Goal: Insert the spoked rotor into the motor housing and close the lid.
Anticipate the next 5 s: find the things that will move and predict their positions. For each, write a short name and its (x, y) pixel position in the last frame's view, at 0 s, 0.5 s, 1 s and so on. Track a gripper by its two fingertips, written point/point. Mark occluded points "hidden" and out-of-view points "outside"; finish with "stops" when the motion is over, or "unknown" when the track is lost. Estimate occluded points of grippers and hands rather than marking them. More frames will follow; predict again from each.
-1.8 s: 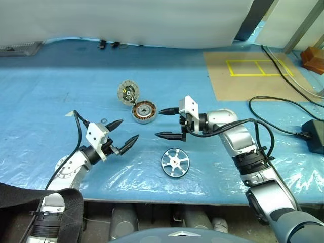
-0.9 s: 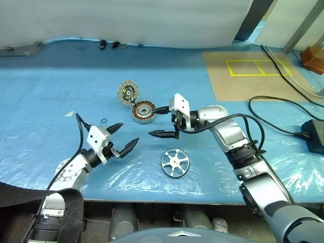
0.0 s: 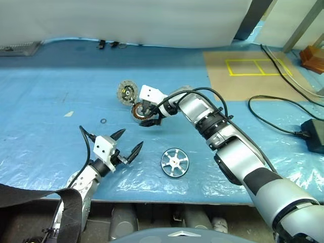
motor housing with copper windings: (144, 112) (143, 112) (137, 118) (130, 126) (132, 129) stops
round grey motor lid: (128, 93) (128, 92) (122, 98) (115, 107) (114, 110) stops
left gripper: (126, 129)/(143, 141) (125, 130)/(143, 142) (123, 130)/(141, 142) (121, 129)/(139, 142) (127, 124)/(145, 139) (98, 130)/(118, 137) (88, 119)/(106, 124) (92, 117)/(106, 121) (99, 120)/(106, 122) (104, 122)/(107, 124) (98, 124)/(103, 125)
right gripper: (141, 109)/(139, 125) (140, 111)/(140, 126) (135, 117)/(135, 131) (128, 126)/(130, 138) (134, 121)/(133, 136) (144, 115)/(142, 129) (152, 113)/(148, 127) (152, 114)/(148, 128) (152, 114)/(148, 128) (151, 112)/(147, 126) (144, 106)/(138, 120)

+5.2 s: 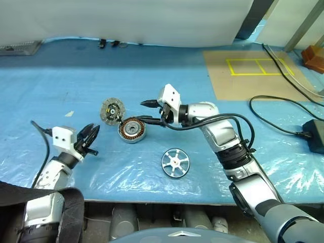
small dark ring washer: (97, 125) (112, 130) (123, 122) (133, 121) (135, 126) (135, 127) (135, 128) (134, 127) (132, 127) stops
left gripper: (94, 124)/(100, 126) (109, 128)/(115, 131) (120, 121)/(125, 124) (132, 119)/(135, 124) (133, 124)/(136, 127) (134, 126)/(136, 128) (133, 126)/(136, 129) (133, 126)/(135, 129) (127, 122)/(132, 127) (126, 119)/(130, 123) (129, 123)/(132, 125)
right gripper: (140, 103)/(133, 118) (137, 102)/(130, 117) (144, 106)/(139, 121) (151, 111)/(148, 124) (154, 112)/(150, 125) (154, 113)/(151, 127) stops

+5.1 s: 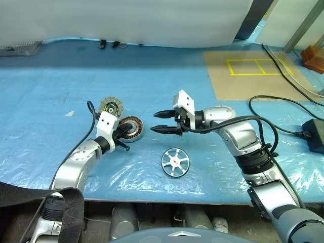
left gripper: (130, 124)/(132, 126) (131, 126)/(133, 129) (128, 122)/(130, 125) (127, 123)/(129, 125) (128, 123)/(130, 126) (128, 124)/(131, 126) (128, 124)/(131, 127) (125, 129)/(127, 130) (120, 140)/(122, 142) (124, 141)/(126, 142) (126, 140)/(128, 141)
right gripper: (153, 115)/(150, 129) (152, 116)/(149, 129) (152, 116)/(149, 129) (151, 116)/(148, 129) (150, 116)/(147, 129) (150, 117)/(147, 130) (149, 117)/(147, 130) (154, 117)/(152, 131) (165, 131)/(166, 145) (171, 149)/(173, 165) (169, 152)/(172, 166)

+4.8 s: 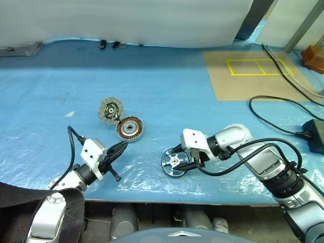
silver spoked rotor: (175, 162) (172, 157) (172, 154) (172, 151) (165, 143) (150, 131) (136, 118) (131, 119) (130, 123) (129, 127) (130, 127)
left gripper: (127, 140)/(129, 142) (126, 139)/(128, 140) (126, 137)/(128, 139) (126, 136)/(128, 137) (124, 136)/(126, 138) (120, 138)/(122, 140) (115, 140)/(117, 141) (114, 139)/(116, 141) (112, 139)/(114, 140) (111, 139)/(113, 140) (104, 133)/(106, 134)
right gripper: (170, 152)/(173, 169) (168, 151)/(171, 161) (168, 147)/(171, 159) (169, 142)/(171, 156) (163, 135)/(164, 149) (150, 124)/(150, 136) (138, 114)/(136, 122) (132, 115)/(131, 123) (130, 120)/(128, 128) (128, 124)/(126, 133) (128, 120)/(125, 128)

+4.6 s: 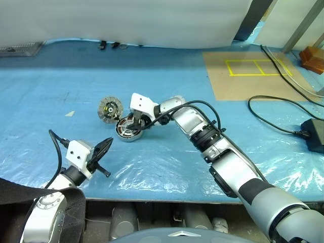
round grey motor lid: (110, 110) (112, 109) (114, 109) (118, 108) (123, 107) (138, 121) (133, 123) (131, 124) stops
left gripper: (111, 137)/(113, 138) (103, 132)/(105, 133) (94, 127)/(96, 128) (95, 112)/(97, 113) (118, 98)/(120, 100) (146, 116)/(147, 118) (132, 123)/(133, 125) (118, 129)/(120, 131) (109, 137)/(111, 138) (113, 136)/(115, 138) (114, 135)/(116, 137)
right gripper: (129, 117)/(126, 128) (127, 121)/(125, 128) (126, 124)/(124, 129) (140, 133)/(139, 136) (149, 137)/(148, 140) (153, 126)/(152, 129) (138, 103)/(135, 107) (130, 104)/(123, 116) (126, 113)/(117, 131) (131, 114)/(122, 128) (129, 117)/(122, 129)

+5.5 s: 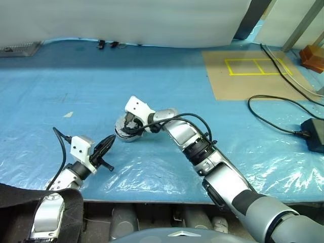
left gripper: (114, 134)/(116, 136) (115, 134)/(117, 136) (115, 134)/(117, 135) (112, 127)/(114, 129) (126, 121)/(128, 124) (127, 123)/(128, 125) (128, 123)/(130, 125) (129, 124)/(130, 126) (128, 124)/(130, 126) stops
right gripper: (126, 120)/(121, 130) (126, 125)/(120, 133) (126, 125)/(120, 133) (125, 126)/(119, 133) (125, 126)/(119, 134) (127, 127)/(120, 137) (135, 118)/(126, 132) (142, 118)/(132, 130) (143, 124)/(132, 128) (144, 130)/(133, 126) (142, 132)/(136, 127)

